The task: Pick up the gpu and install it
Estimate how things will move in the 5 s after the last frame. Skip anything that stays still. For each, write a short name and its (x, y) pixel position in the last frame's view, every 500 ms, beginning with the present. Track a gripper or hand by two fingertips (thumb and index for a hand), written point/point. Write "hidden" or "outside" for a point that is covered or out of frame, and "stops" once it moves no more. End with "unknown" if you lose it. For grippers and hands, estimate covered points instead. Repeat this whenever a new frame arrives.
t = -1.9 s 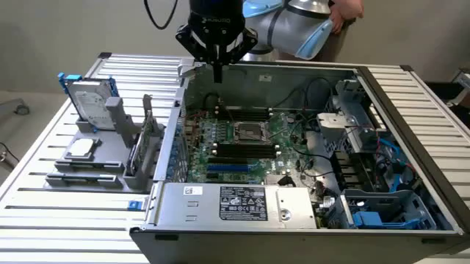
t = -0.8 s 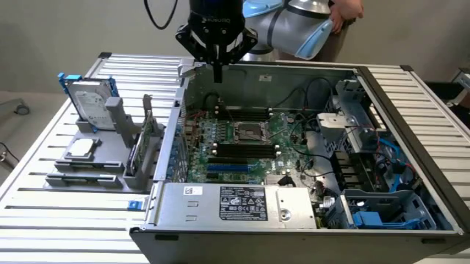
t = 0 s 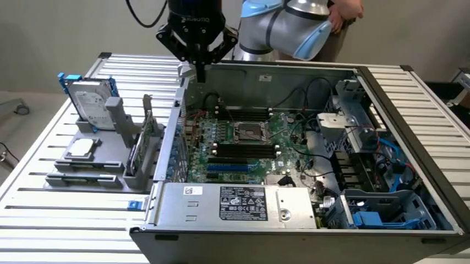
human hand: (330, 22)/(333, 32) (329, 22)/(332, 32) (328, 21)/(331, 32) (327, 21)/(331, 32) (327, 21)/(330, 32) (327, 21)/(330, 32) (327, 20)/(330, 31) (326, 15)/(328, 30) stops
gripper: (204, 79)/(204, 79) (191, 79)/(191, 79) (180, 81)/(180, 80) (170, 82)/(170, 82) (160, 84)/(160, 84) (151, 86)/(151, 86) (145, 89)/(145, 89) (141, 92)/(140, 92) (136, 94)/(136, 94) stops

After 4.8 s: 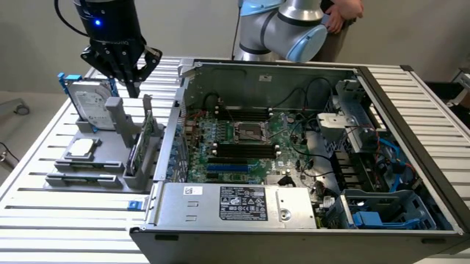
gripper: (135, 95)/(135, 95) (135, 95)/(135, 95) (135, 95)/(135, 95) (137, 95)/(133, 94) (142, 95)/(128, 94) (143, 102)/(125, 101) (141, 111)/(123, 109) (141, 118)/(123, 117) (142, 121)/(124, 120) (143, 125)/(126, 124) (144, 128)/(127, 127)

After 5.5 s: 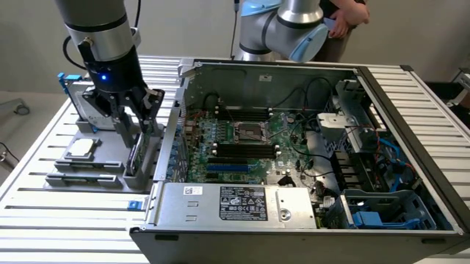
gripper: (145, 130)/(128, 129) (145, 131)/(129, 130) (144, 132)/(128, 131) (144, 135)/(128, 134) (145, 138)/(130, 137) (146, 140)/(131, 140) (145, 141)/(131, 140) stops

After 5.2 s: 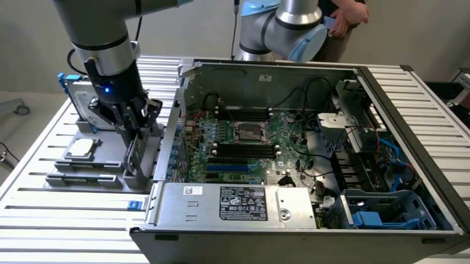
graphics card: (139, 136) (136, 130) (133, 123) (130, 117) (132, 109) (136, 101) (143, 93) (151, 87) (162, 84) (173, 80) (187, 80)
gripper: (141, 137)/(133, 136) (139, 130)/(130, 129) (136, 122)/(127, 121) (134, 113)/(125, 113) (135, 104)/(126, 104) (139, 95)/(130, 94) (145, 85)/(135, 84) (153, 75)/(143, 74) (164, 68)/(154, 67) (178, 68)/(167, 68) (192, 70)/(181, 70)

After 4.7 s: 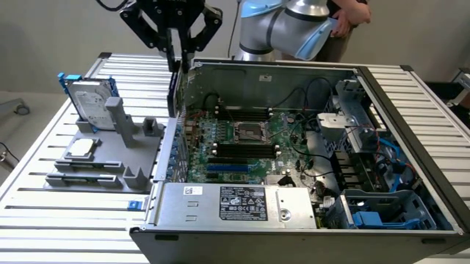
graphics card: (178, 79) (192, 80) (207, 81) (221, 83) (236, 86) (250, 90) (263, 95) (267, 99) (267, 102) (266, 104) (265, 106)
human hand: (333, 17)/(331, 34) (334, 17)/(333, 34) (336, 17)/(335, 34) (338, 17)/(336, 35) (339, 17)/(338, 35) (343, 17)/(341, 35) (347, 16)/(344, 34) (345, 16)/(341, 35) (341, 16)/(338, 35) (338, 16)/(335, 35) (336, 16)/(333, 34)
gripper: (183, 69)/(173, 69) (197, 71)/(187, 70) (211, 72)/(201, 71) (226, 74)/(215, 73) (239, 76)/(229, 75) (253, 80)/(243, 79) (266, 85)/(256, 85) (271, 90)/(261, 90) (270, 93)/(260, 94) (269, 95)/(259, 96) (268, 97)/(259, 98)

